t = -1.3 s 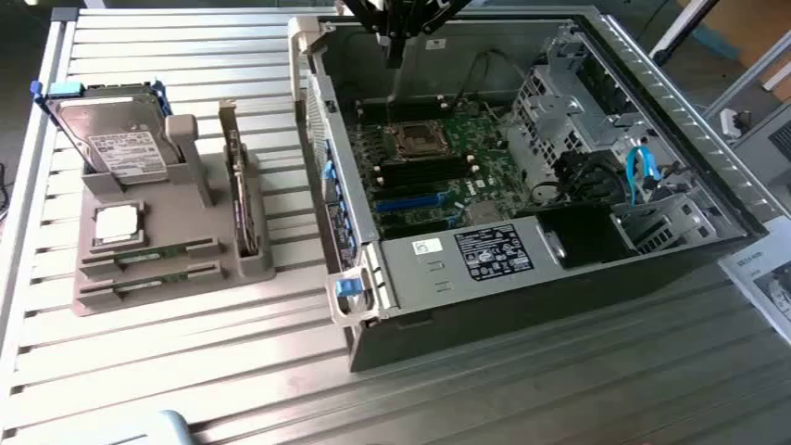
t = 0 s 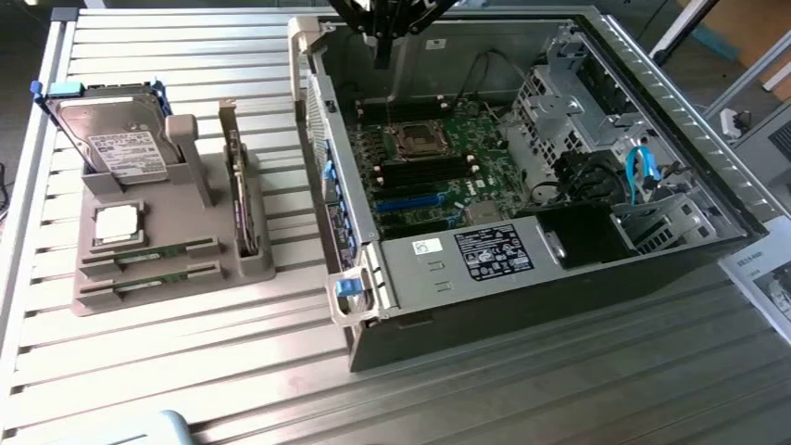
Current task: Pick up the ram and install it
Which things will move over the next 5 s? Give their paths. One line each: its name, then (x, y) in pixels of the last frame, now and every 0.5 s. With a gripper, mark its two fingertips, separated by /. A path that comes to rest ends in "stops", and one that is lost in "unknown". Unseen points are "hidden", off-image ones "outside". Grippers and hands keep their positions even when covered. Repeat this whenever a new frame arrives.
gripper: (358, 135)/(358, 135) (343, 134)/(343, 134) (316, 133)/(315, 133) (290, 132)/(289, 132) (273, 132)/(272, 132) (254, 131)/(253, 131) (224, 130)/(224, 130) (202, 129)/(201, 129) (169, 128)/(169, 128) (134, 127)/(133, 127) (124, 126)/(123, 126)

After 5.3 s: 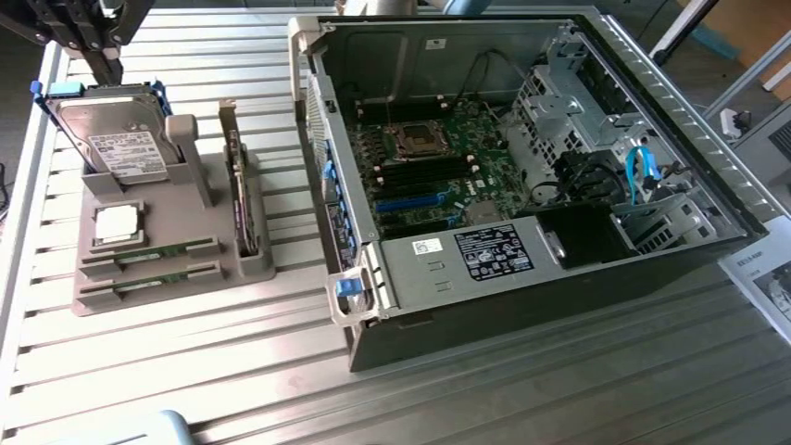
gripper: (123, 127)/(123, 127) (118, 134)/(117, 134) (112, 141)/(112, 141) (100, 157)/(100, 156) (90, 169)/(89, 169) (82, 180)/(81, 180) stops

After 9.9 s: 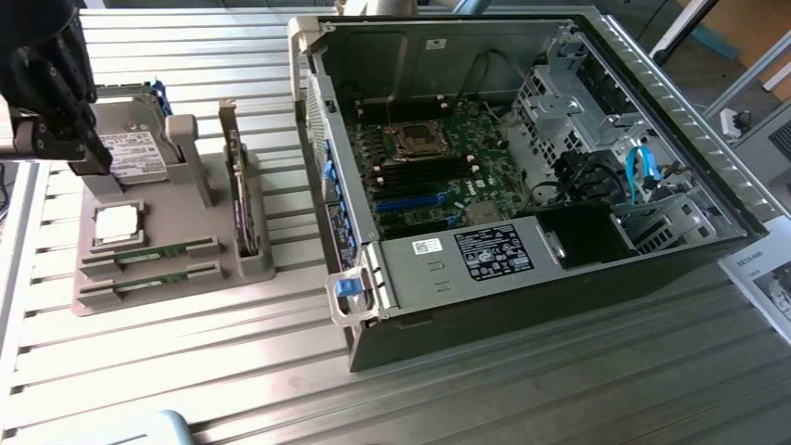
gripper: (72, 190)/(71, 190) (72, 190)/(71, 191) (74, 188)/(69, 193) (78, 183)/(65, 198) (83, 192)/(72, 207) (91, 203)/(80, 219) (97, 214)/(87, 230) (101, 225)/(92, 241) (105, 235)/(96, 251) (110, 245)/(100, 261) (114, 256)/(105, 272)

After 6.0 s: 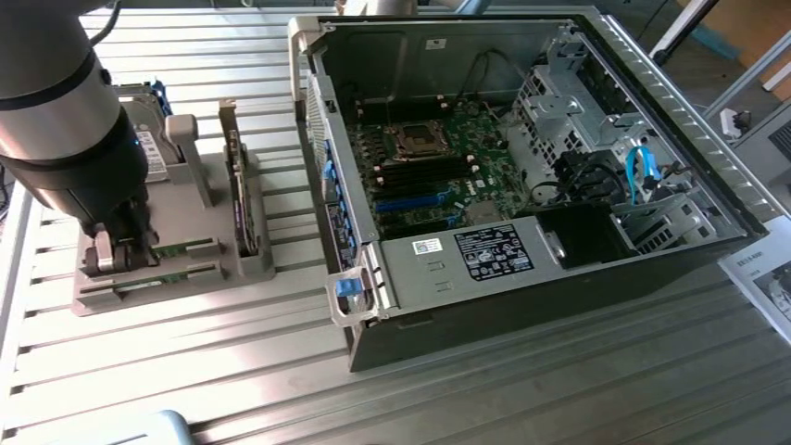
gripper: (122, 271)/(113, 287) (124, 277)/(116, 293) (127, 283)/(119, 298) (131, 288)/(123, 304) (136, 299)/(129, 314) (140, 304)/(133, 319) stops

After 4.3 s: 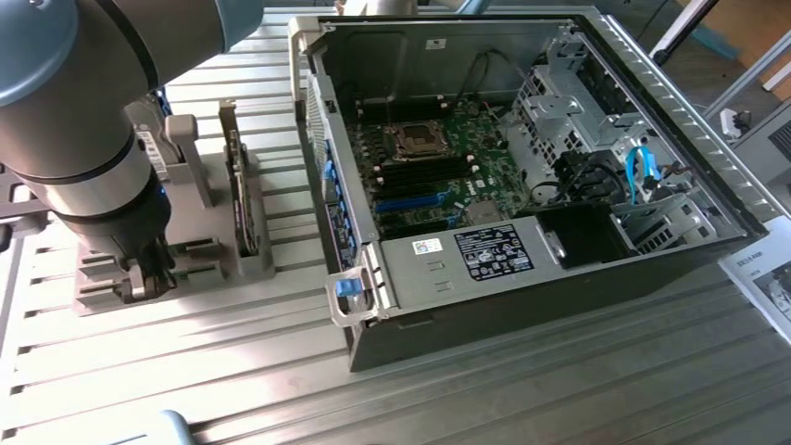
green RAM stick: (151, 282) (151, 282) (151, 282) (151, 282) (151, 282) (151, 282) (148, 280) (144, 277) (139, 273) (135, 269) (132, 265)
gripper: (143, 300)/(137, 315) (142, 303)/(136, 318) (142, 303)/(136, 317) (140, 309)/(138, 312) (140, 309)/(138, 312) (139, 309)/(138, 311) (138, 307)/(137, 310) (135, 303)/(134, 306) (131, 297)/(130, 300) (128, 292)/(126, 295) (126, 289)/(124, 292)

